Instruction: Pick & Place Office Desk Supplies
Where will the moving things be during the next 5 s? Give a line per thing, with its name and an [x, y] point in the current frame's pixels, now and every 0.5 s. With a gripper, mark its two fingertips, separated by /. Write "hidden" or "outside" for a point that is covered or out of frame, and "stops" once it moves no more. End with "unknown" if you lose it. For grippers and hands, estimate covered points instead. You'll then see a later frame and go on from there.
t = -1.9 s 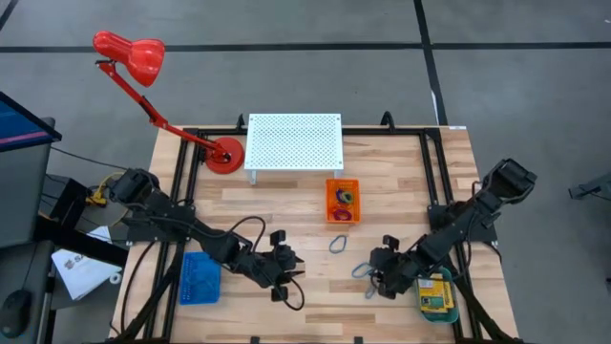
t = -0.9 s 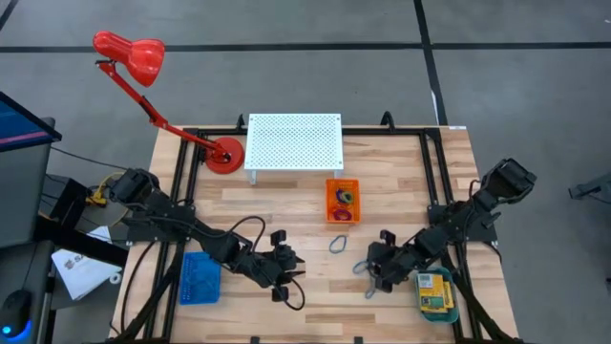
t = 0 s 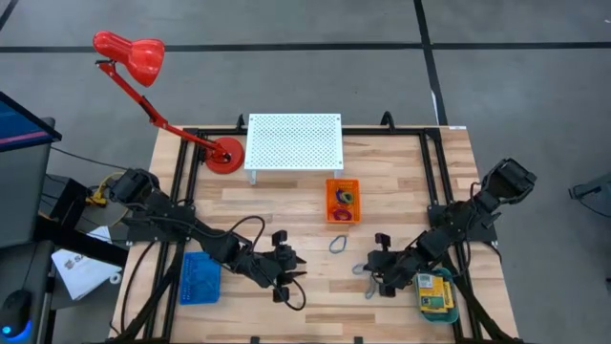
blue rubber band: [362, 269] [354, 284] [345, 298] [341, 296] [335, 288] [334, 284] hidden hidden hidden hidden hidden
robot's left gripper: [306, 264]/[307, 273] [320, 287]/[318, 297] [336, 283]/[334, 297] [339, 284]/[335, 301] [341, 283]/[338, 300] [342, 278]/[341, 290] [341, 285]/[341, 285] [323, 276]/[323, 276] [259, 275]/[259, 275] [210, 284]/[210, 284] [203, 279]/[205, 282]
robot's right gripper: [364, 268]/[364, 268] [356, 283]/[356, 283] [352, 294]/[352, 294] [348, 292]/[348, 292] [343, 288]/[343, 288] [342, 286]/[342, 286] [342, 287]/[342, 286] [344, 292]/[343, 283] stops

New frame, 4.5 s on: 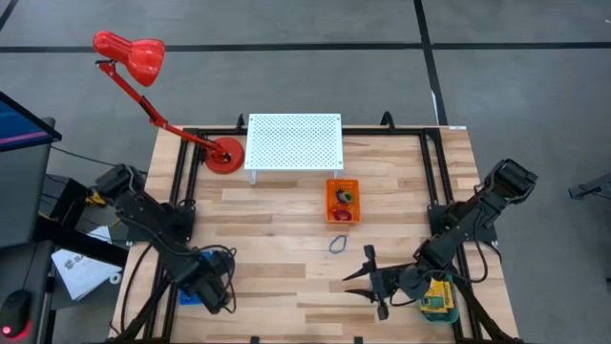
blue rubber band: hidden hidden hidden [371, 289] [371, 289] [371, 289] [371, 289] [369, 290] [368, 289] hidden [353, 301]
robot's left gripper: [210, 284]/[210, 284] [203, 279]/[205, 282] [234, 293]/[236, 305] [289, 297]/[285, 310] [289, 293]/[286, 304] [290, 295]/[287, 307] [290, 295]/[286, 307] [290, 296]/[286, 307] [290, 295]/[286, 307] [293, 298]/[289, 310] [312, 290]/[309, 304]
robot's right gripper: [345, 291]/[343, 281] [345, 291]/[343, 281] [346, 289]/[344, 279] [359, 273]/[359, 265] [372, 275]/[373, 267] [373, 278]/[373, 270] [372, 279]/[372, 271] [369, 278]/[369, 271] [370, 277]/[370, 277] [362, 286]/[362, 286] [352, 296]/[352, 296]

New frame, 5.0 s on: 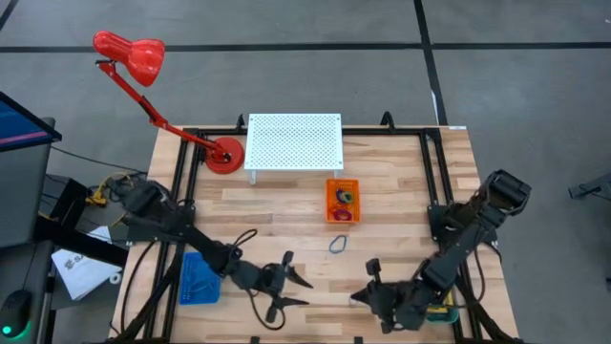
blue rubber band: [353, 301] [348, 302] [345, 302] [345, 301] [342, 297] hidden hidden hidden hidden hidden hidden
robot's left gripper: [312, 290]/[309, 304] [337, 294]/[332, 310] [351, 295]/[347, 309] [348, 303]/[348, 303] [342, 301]/[342, 301] [300, 273]/[300, 273] [245, 274]/[245, 274] [206, 271]/[206, 271] [203, 272]/[205, 273] [214, 265]/[220, 273] [261, 256]/[266, 265]
robot's right gripper: [352, 296]/[352, 296] [346, 302]/[346, 302] [344, 302]/[344, 302] [344, 302]/[344, 302] [346, 303]/[345, 298] [348, 302]/[347, 297] [346, 299]/[345, 293] [347, 298]/[346, 292] [347, 298]/[346, 292] [347, 298]/[346, 292] [346, 271]/[346, 265]

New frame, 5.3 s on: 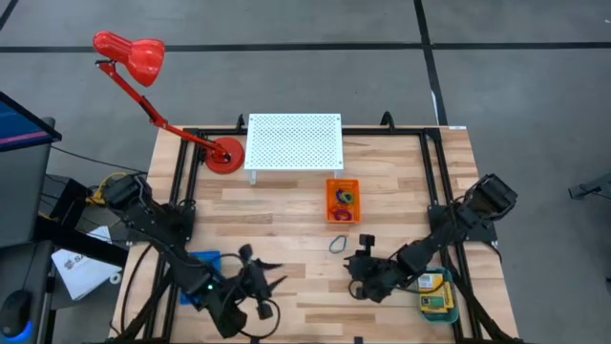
blue rubber band: [338, 244] [338, 244] [338, 244] [337, 251] [336, 269] [335, 286] [333, 299] [332, 303] stops
robot's left gripper: [284, 264]/[287, 274] [293, 272]/[295, 280] [298, 277]/[299, 286] [300, 281]/[301, 290] [300, 283]/[301, 292] [300, 290]/[300, 301] [319, 286]/[317, 307] [325, 295]/[321, 314] [326, 296]/[322, 314] [326, 299]/[322, 315] [326, 304]/[324, 313]
robot's right gripper: [344, 265]/[344, 260] [337, 259]/[337, 254] [337, 252]/[337, 247] [336, 255]/[336, 251] [337, 262]/[337, 262] [333, 291]/[333, 291] [330, 310]/[330, 310] [329, 312]/[329, 312] [326, 311]/[326, 311] stops

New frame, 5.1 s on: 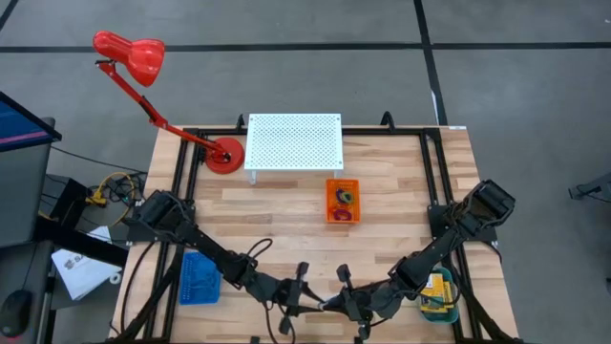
blue rubber band: [327, 303] [327, 303] [322, 301] [310, 299] hidden hidden hidden hidden [202, 276] hidden hidden
robot's left gripper: [325, 305]/[323, 312] [324, 310]/[323, 310] [321, 309]/[321, 309] [297, 290]/[297, 290] [248, 269]/[248, 269] [204, 270]/[204, 270] [194, 274]/[195, 276] [192, 269]/[198, 280] [197, 275]/[203, 288] [213, 273]/[212, 287] [245, 270]/[242, 281]
robot's right gripper: [324, 309]/[324, 309] [324, 308]/[324, 308] [326, 311]/[324, 307] [326, 309]/[324, 303] [326, 308]/[324, 303] [326, 308]/[325, 302] [327, 308]/[325, 302] [327, 307]/[326, 301] [327, 307]/[326, 301] [328, 304]/[327, 299] [326, 301]/[325, 296]

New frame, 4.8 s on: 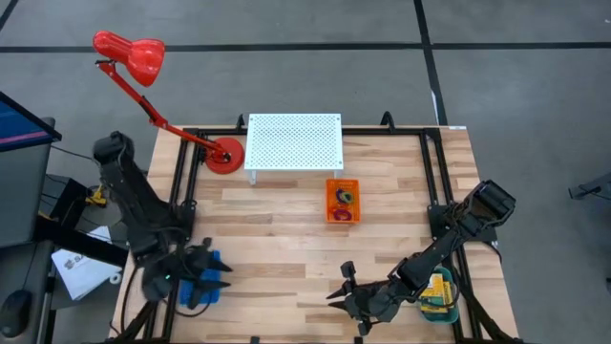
robot's left gripper: [232, 271]/[230, 284] [258, 254]/[254, 265] [243, 231]/[239, 240] [235, 223]/[233, 231] [238, 212]/[237, 220] [241, 201]/[242, 208] [244, 204]/[244, 211] stops
robot's right gripper: [328, 304]/[327, 299] [325, 300]/[324, 294] [330, 308]/[329, 302] [329, 307]/[327, 301] [329, 308]/[327, 302] [321, 292]/[320, 286] [293, 245]/[292, 240] [292, 224]/[291, 219] [338, 208]/[337, 203] [368, 208]/[368, 203] [377, 204]/[377, 200]

